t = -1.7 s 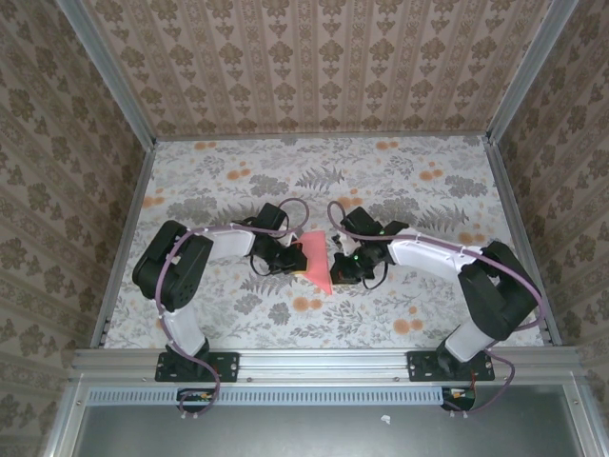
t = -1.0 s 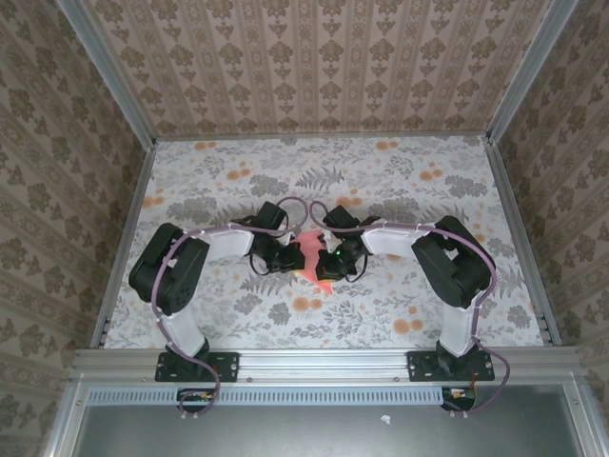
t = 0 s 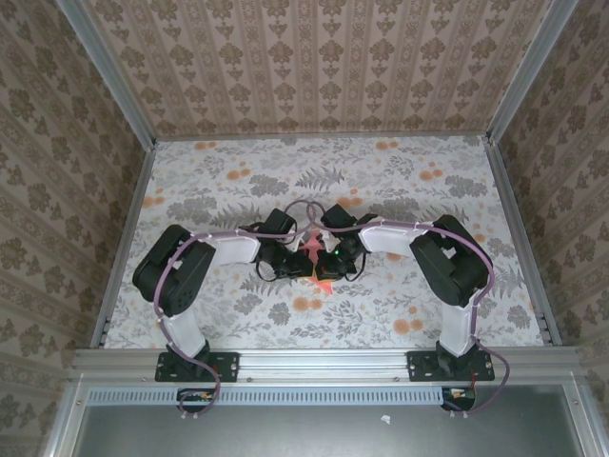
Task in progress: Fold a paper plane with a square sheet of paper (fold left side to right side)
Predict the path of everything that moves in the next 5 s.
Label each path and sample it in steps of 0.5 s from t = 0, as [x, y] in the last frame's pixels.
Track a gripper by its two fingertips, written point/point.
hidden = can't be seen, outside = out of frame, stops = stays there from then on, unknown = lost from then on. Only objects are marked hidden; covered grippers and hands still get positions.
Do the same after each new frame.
robot's left gripper: [311, 276]/[312, 276] [307, 275]/[307, 275] [285, 261]/[285, 261] [268, 259]/[276, 256] [277, 269]/[290, 262] [291, 267]/[302, 260] [302, 258]/[307, 255] [308, 249]/[311, 247] [308, 248]/[311, 246] [302, 251]/[309, 246] [280, 246]/[289, 240]
robot's right gripper: [320, 281]/[320, 281] [321, 281]/[321, 281] [321, 281]/[321, 281] [315, 270]/[326, 269] [316, 266]/[328, 262] [323, 263]/[323, 263] [323, 263]/[333, 260] [325, 275]/[338, 267] [317, 280]/[328, 272] [321, 275]/[323, 273] [321, 276]/[321, 276]

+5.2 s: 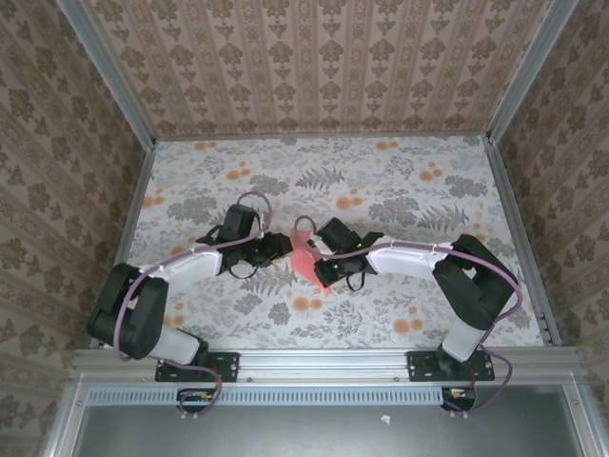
robot's left gripper: [284, 254]/[292, 249] [298, 260]/[307, 255] [302, 261]/[310, 256] [302, 261]/[310, 256] [301, 260]/[310, 255] [301, 260]/[310, 255] [301, 260]/[310, 255] [301, 260]/[310, 255] [301, 260]/[311, 254] [309, 245]/[311, 244] [314, 250]/[315, 250]
robot's right gripper: [320, 274]/[320, 274] [318, 276]/[318, 276] [317, 277]/[319, 276] [316, 275]/[324, 273] [313, 260]/[321, 261] [313, 262]/[318, 263] [317, 263]/[318, 263] stops

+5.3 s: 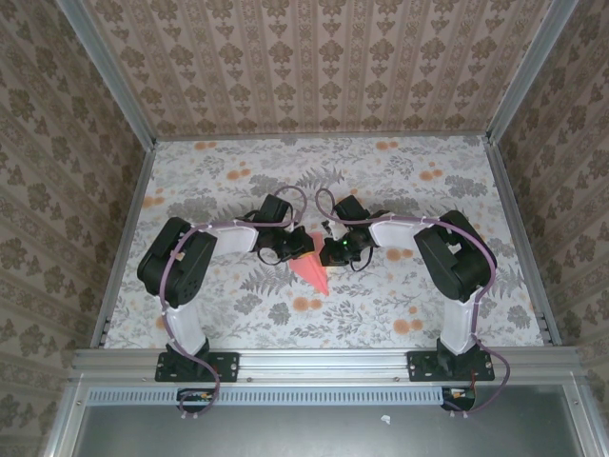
robot's right gripper: [322, 265]/[323, 265] [321, 265]/[323, 265] [320, 257]/[325, 258] [312, 279]/[316, 279] [314, 282]/[318, 282] [315, 285]/[319, 285] [319, 290]/[321, 290] [326, 299]/[327, 299] [325, 290]/[325, 290] [321, 282]/[321, 282] [323, 282]/[323, 282]

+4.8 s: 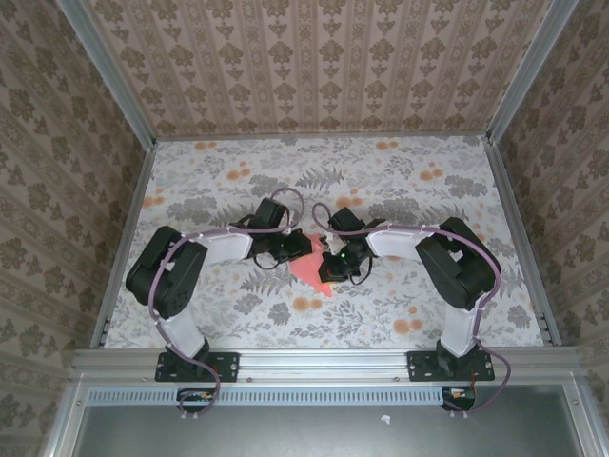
pink folded paper: [308, 261] [308, 261] [308, 261] [308, 260] [308, 260] [308, 259] [309, 260] [311, 260] [311, 240] [304, 202] [301, 188]
robot's left gripper: [309, 253]/[312, 252] [319, 264]/[319, 263] [317, 266]/[317, 266] [308, 253]/[308, 253] [298, 238]/[298, 238] [278, 224]/[281, 222] [281, 241]/[291, 236] [301, 251]/[311, 246] [313, 234]/[313, 234] [293, 172]/[293, 172] [298, 164]/[298, 164]
robot's right gripper: [323, 282]/[323, 282] [323, 282]/[323, 282] [324, 282]/[324, 282] [324, 282]/[324, 282] [324, 282]/[324, 282] [321, 282]/[322, 282] [317, 248]/[333, 248] [328, 246]/[346, 247] [338, 238]/[360, 244] [329, 212]/[341, 217] [308, 204]/[314, 210]

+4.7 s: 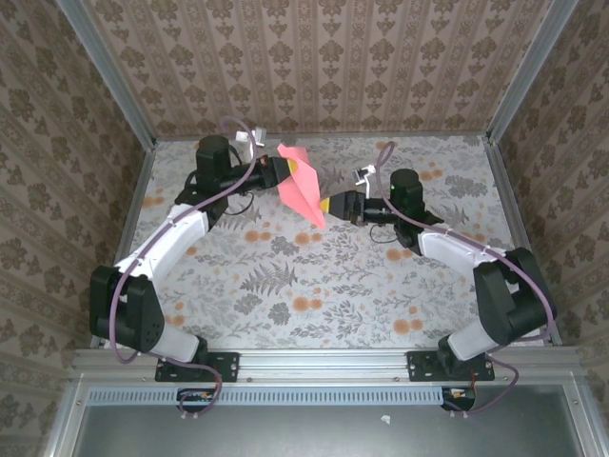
pink folded paper: [300, 186] [302, 189] [304, 193] [305, 197] [334, 210] hidden [337, 246] [337, 247] [337, 247] [337, 247] [324, 248]
robot's left gripper: [295, 167]/[295, 167] [299, 168]/[299, 168] [299, 173]/[299, 173] [288, 182]/[296, 179] [236, 197]/[257, 192] [211, 209]/[237, 200] [213, 212]/[239, 202] [239, 222]/[259, 211] [285, 240]/[303, 230] [309, 235]/[319, 230] [306, 230]/[306, 230]
robot's right gripper: [320, 206]/[329, 211] [307, 199]/[310, 203] [311, 197]/[312, 200] [315, 202]/[315, 202] [339, 214]/[339, 214] [339, 231]/[340, 231] [335, 256]/[340, 245] [331, 265]/[350, 248] [346, 231]/[377, 230] [359, 225]/[387, 229] [346, 227]/[366, 230]

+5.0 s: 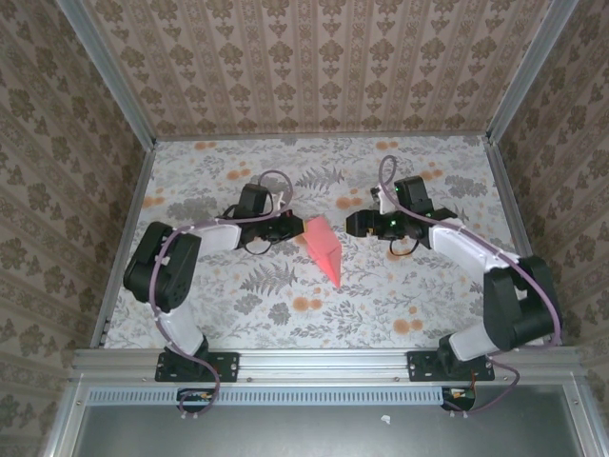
pink folded paper: [324, 248] [322, 253] [321, 259] [320, 261] [322, 258] [323, 256] stops
robot's left gripper: [306, 230]/[306, 230] [301, 241]/[301, 241] [303, 241]/[303, 241] [302, 244]/[304, 244] [285, 227]/[299, 231] [307, 262]/[326, 275] [320, 266]/[339, 278] [318, 268]/[331, 278] [320, 273]/[324, 277] [323, 274]/[325, 275] [324, 268]/[326, 269]
robot's right gripper: [346, 227]/[365, 230] [329, 231]/[339, 233] [320, 236]/[326, 238] [327, 238]/[327, 238] [335, 238]/[335, 238] [335, 234]/[335, 234] [335, 232]/[335, 232] [334, 232]/[334, 233] [334, 232]/[334, 232] [330, 226]/[337, 229] [356, 216]/[373, 223]

